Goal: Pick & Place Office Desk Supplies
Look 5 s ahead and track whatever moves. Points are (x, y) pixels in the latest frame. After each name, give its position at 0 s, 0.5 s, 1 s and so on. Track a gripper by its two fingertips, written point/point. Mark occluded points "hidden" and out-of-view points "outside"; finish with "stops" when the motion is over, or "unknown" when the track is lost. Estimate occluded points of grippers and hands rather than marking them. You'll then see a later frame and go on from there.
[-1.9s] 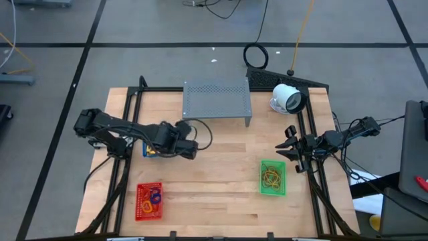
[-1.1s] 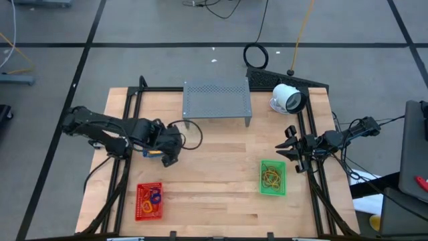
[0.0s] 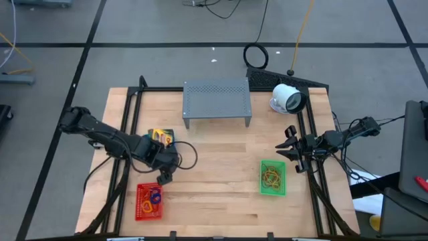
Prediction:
robot's left gripper: (163, 159)/(168, 175) (164, 158)/(170, 174) (164, 157)/(170, 172) (163, 155)/(169, 170) (163, 153)/(168, 168) (162, 153)/(167, 169) (162, 152)/(167, 167) (160, 150)/(166, 166) (160, 152)/(166, 167) (162, 151)/(168, 166) (164, 152)/(169, 167)

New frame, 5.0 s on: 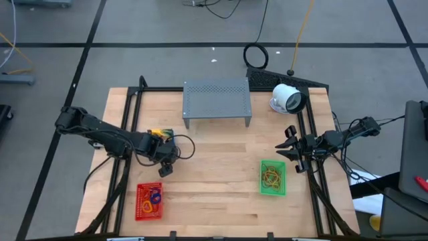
blue basket with yellow multimeters: (157, 144) (157, 144) (157, 144) (157, 145) (158, 147) (159, 150) (159, 150) (158, 150) (156, 147) (155, 136) (169, 119)
robot's left gripper: (164, 152)/(169, 167) (163, 153)/(170, 167) (164, 153)/(169, 168) (164, 154)/(169, 169) (165, 154)/(168, 169) (168, 161)/(168, 166) (170, 162)/(170, 163) (171, 159)/(171, 159) (165, 149)/(165, 149) (165, 137)/(165, 138) (172, 119)/(172, 120)

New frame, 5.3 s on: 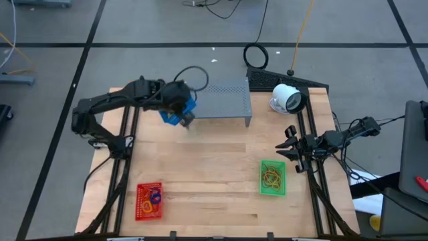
blue basket with yellow multimeters: (177, 108) (191, 102) (201, 97) stops
robot's left gripper: (185, 106)/(185, 106) (206, 91)/(206, 91) (213, 93)/(213, 93) (211, 91)/(212, 91) (212, 91)/(214, 91) (211, 90)/(213, 91) (211, 90)/(215, 92) (215, 87)/(220, 89) (224, 98)/(228, 101) (225, 101)/(225, 101) (221, 100)/(221, 100)

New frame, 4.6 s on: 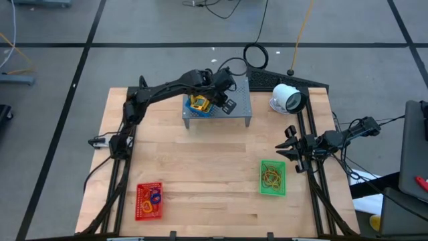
robot's left gripper: (223, 101)/(223, 101) (221, 99)/(221, 100) (218, 96)/(218, 96) (218, 92)/(218, 92) (219, 92)/(219, 92) (219, 92)/(219, 92) (219, 88)/(219, 88) (216, 89)/(216, 89) (214, 88)/(214, 88) (214, 85)/(215, 86) (221, 86)/(222, 86)

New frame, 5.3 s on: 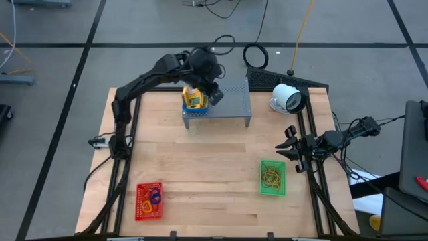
robot's left gripper: (219, 90)/(220, 90) (202, 108)/(203, 109) (186, 121)/(187, 122) (167, 138)/(168, 139) (159, 157)/(168, 164) (159, 182)/(153, 196) (169, 207)/(156, 212) (166, 202)/(152, 204) (171, 204)/(159, 206) (165, 205)/(153, 206) (167, 201)/(156, 202)

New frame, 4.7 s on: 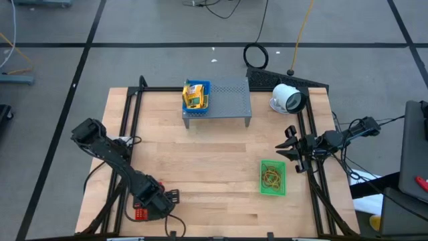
red basket with scissors: (149, 201) (149, 201) (149, 201) (149, 201) (149, 202) (165, 205) (184, 196) (209, 162) (228, 124) (234, 101) (231, 95)
robot's left gripper: (166, 204)/(154, 205) (168, 199)/(157, 199) (169, 190)/(158, 191) (168, 192)/(156, 192) (162, 192)/(161, 192) (166, 190)/(166, 190) (182, 184)/(182, 184) (197, 160)/(197, 160) (216, 126)/(216, 126) (225, 109)/(225, 109) (219, 103)/(219, 103)

